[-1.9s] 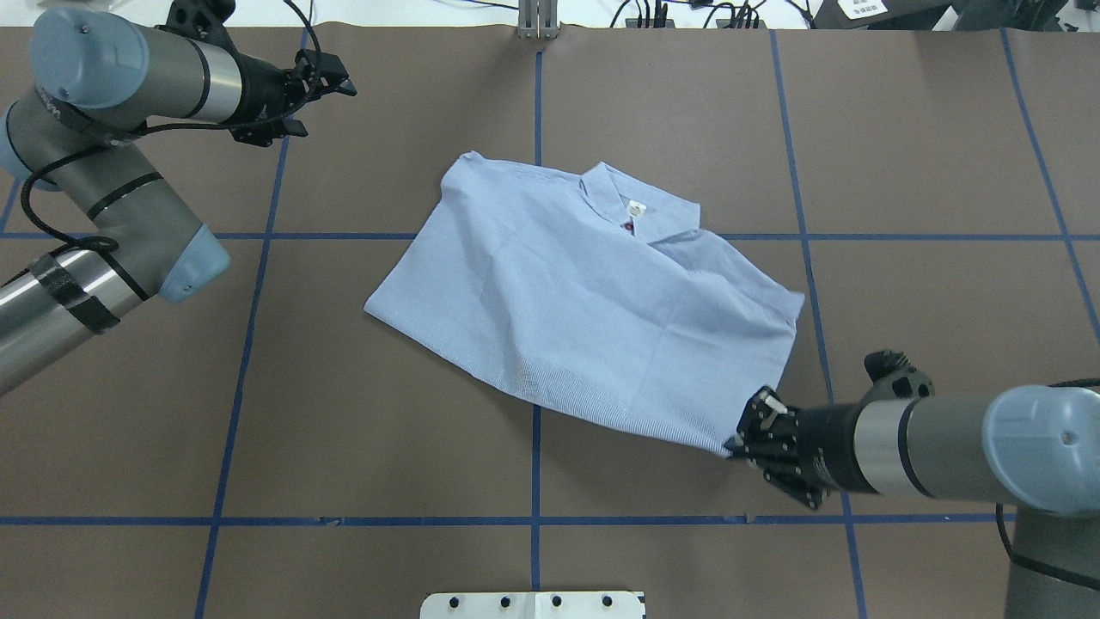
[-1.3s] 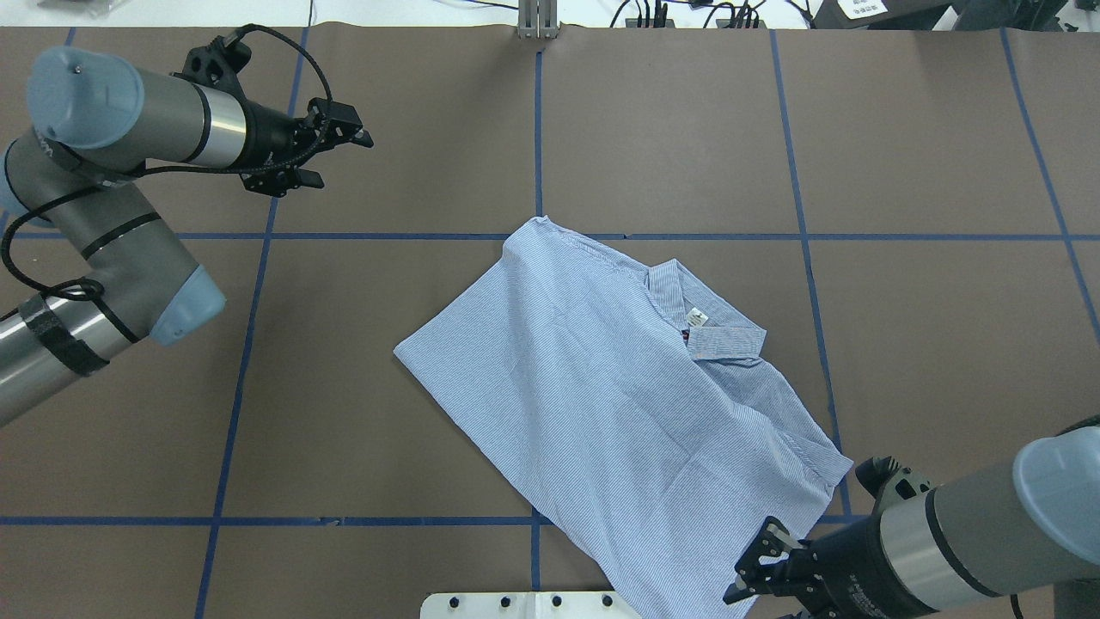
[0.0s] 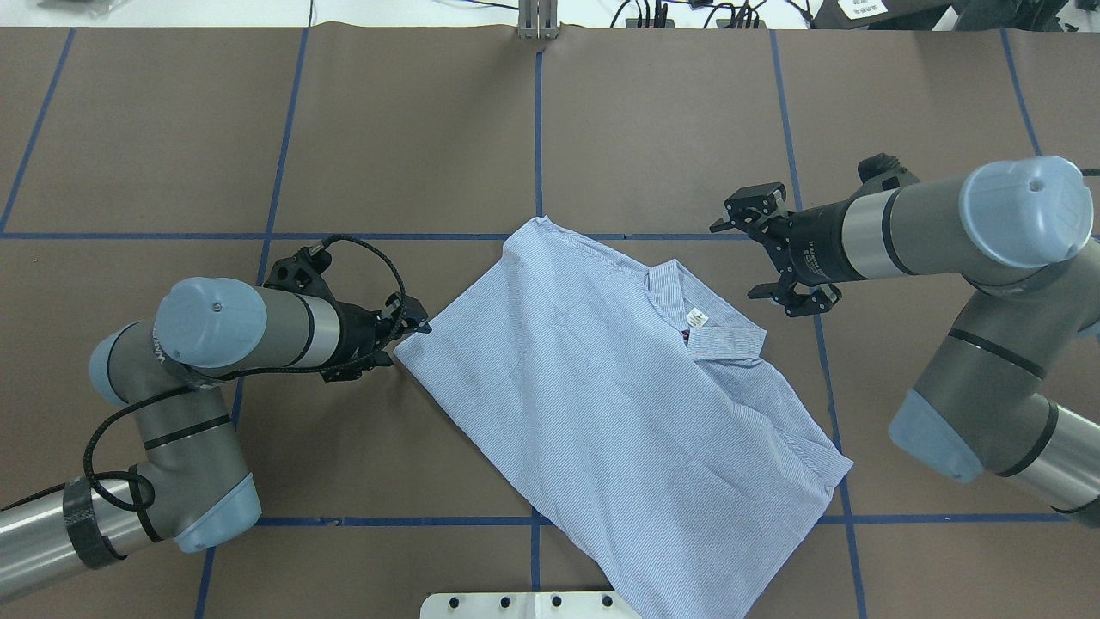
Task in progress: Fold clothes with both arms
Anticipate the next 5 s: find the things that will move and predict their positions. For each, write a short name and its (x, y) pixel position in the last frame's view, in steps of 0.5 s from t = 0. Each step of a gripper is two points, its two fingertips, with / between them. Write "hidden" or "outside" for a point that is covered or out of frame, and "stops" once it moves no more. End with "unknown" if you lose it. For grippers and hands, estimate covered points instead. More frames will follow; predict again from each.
light blue collared shirt: (629, 420) (629, 420) (631, 416) (586, 378) (550, 337) (541, 323) stops
robot's left gripper: (391, 357)/(427, 327) (399, 354)/(421, 335) (408, 334)/(409, 334) (400, 252)/(400, 252) (413, 132)/(419, 128) (385, 104)/(427, 80) (361, 121)/(412, 92) (355, 133)/(405, 103) stops
robot's right gripper: (715, 230)/(750, 290) (711, 223)/(746, 283) (712, 224)/(747, 284) (714, 225)/(748, 285) (717, 225)/(751, 284) (687, 241)/(721, 297) (639, 318)/(678, 370) (594, 390)/(639, 438) (595, 424)/(640, 468) (604, 434)/(648, 475) (614, 441)/(639, 465)

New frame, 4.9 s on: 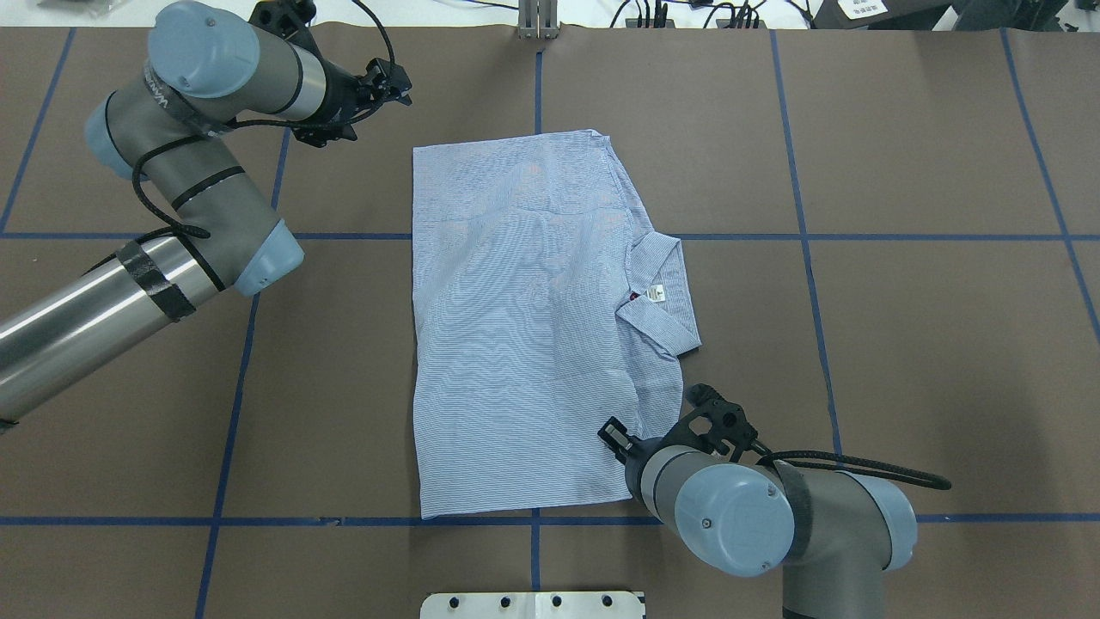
robot's right gripper: (610, 438)/(644, 469) (626, 452)/(626, 452) (640, 456)/(640, 456) (662, 457)/(662, 457) (667, 462)/(676, 469) (649, 452)/(693, 494) (642, 461)/(686, 511) (645, 458)/(684, 504) (646, 457)/(683, 500) (655, 467)/(668, 483) (652, 467)/(653, 468)

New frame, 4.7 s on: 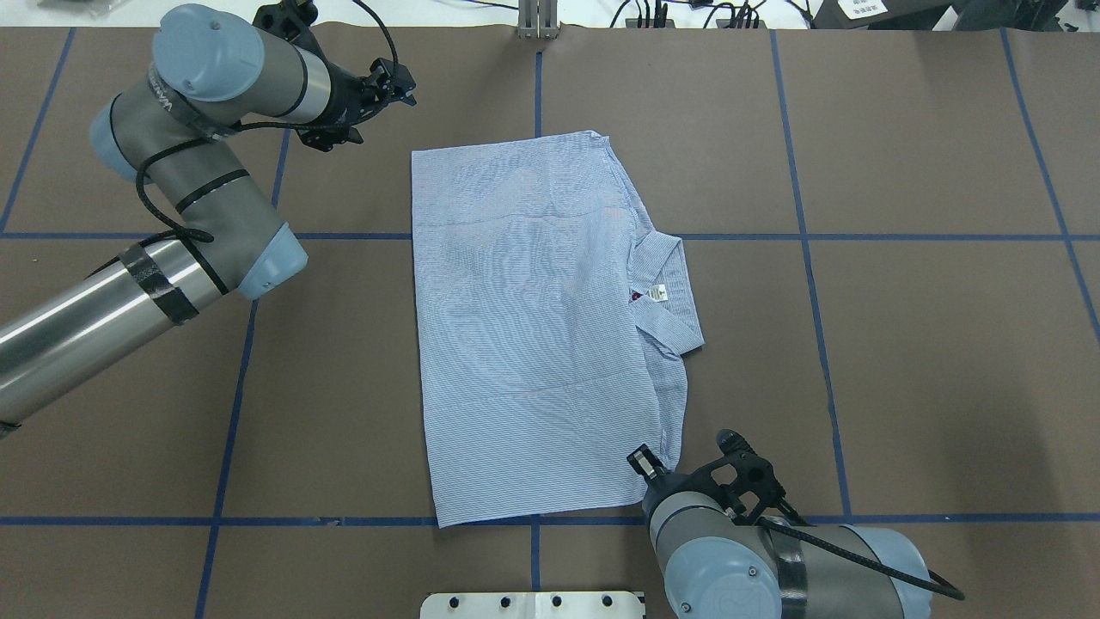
robot's left gripper: (362, 135)/(411, 101) (360, 147)/(407, 110) (374, 249)/(416, 200) (389, 413)/(427, 360) (403, 517)/(440, 465) (410, 540)/(446, 492) (420, 554)/(452, 509) (423, 548)/(451, 510) (435, 534)/(447, 517) (445, 516)/(445, 516) (442, 511)/(442, 511)
robot's right gripper: (658, 472)/(659, 473) (646, 464)/(646, 466) (638, 468)/(638, 469) (636, 477)/(637, 478) stops

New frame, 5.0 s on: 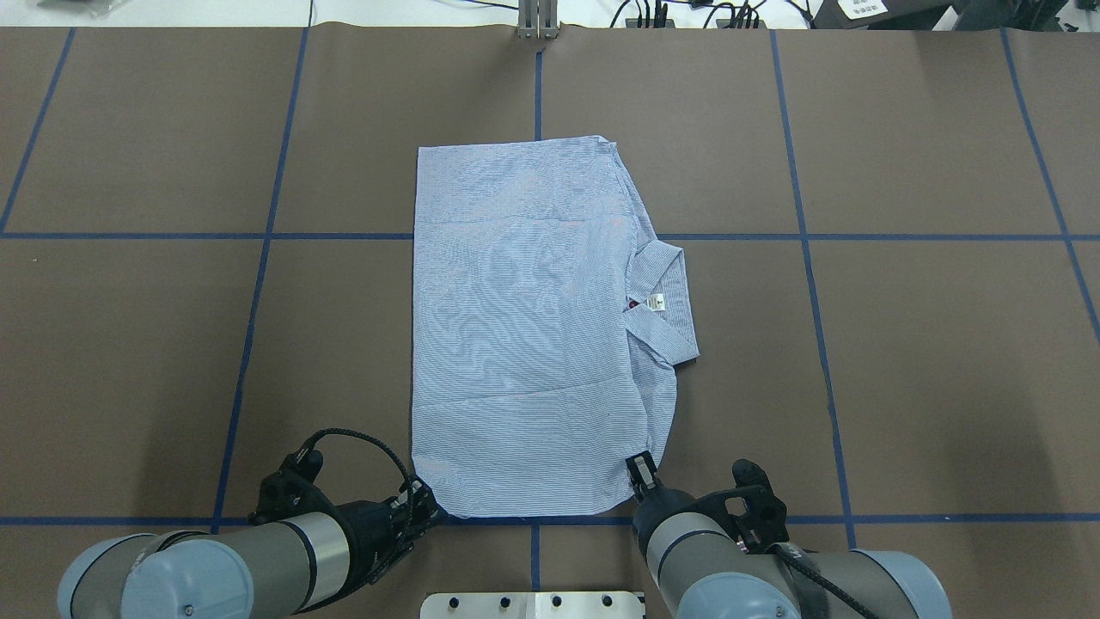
light blue collared shirt: (541, 328) (540, 329) (540, 317) (540, 306) (543, 294) (542, 281) (538, 269) (541, 266) stops
robot's left gripper: (442, 511)/(442, 511) (441, 510)/(441, 509) (432, 509)/(432, 509) (415, 407)/(415, 406) (403, 266)/(403, 265) (401, 203)/(401, 203) (419, 185)/(419, 185) (421, 175)/(422, 174) (378, 149)/(408, 114) (324, 157)/(377, 125) (166, 147)/(227, 153)
robot's right gripper: (639, 481)/(639, 482) (632, 476)/(632, 478) (653, 467)/(654, 469) (675, 368)/(675, 370) (658, 232)/(658, 234) (633, 181)/(633, 183) (607, 160)/(608, 161) (599, 150)/(600, 151) (610, 89)/(620, 128) (689, 62)/(724, 115) (881, 94)/(937, 120)

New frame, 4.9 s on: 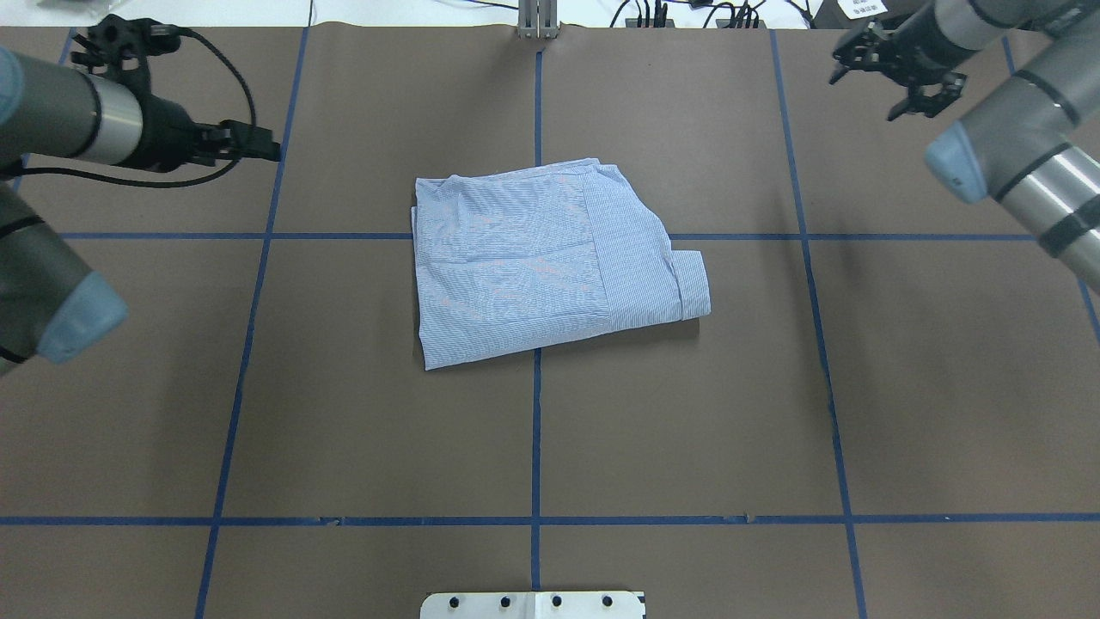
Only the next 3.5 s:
robot's left gripper: (214, 156)/(275, 153) outside/(59, 164) outside outside outside outside outside outside
robot's right gripper: (833, 82)/(885, 115) (1029, 150)/(1089, 154) outside outside outside outside outside outside

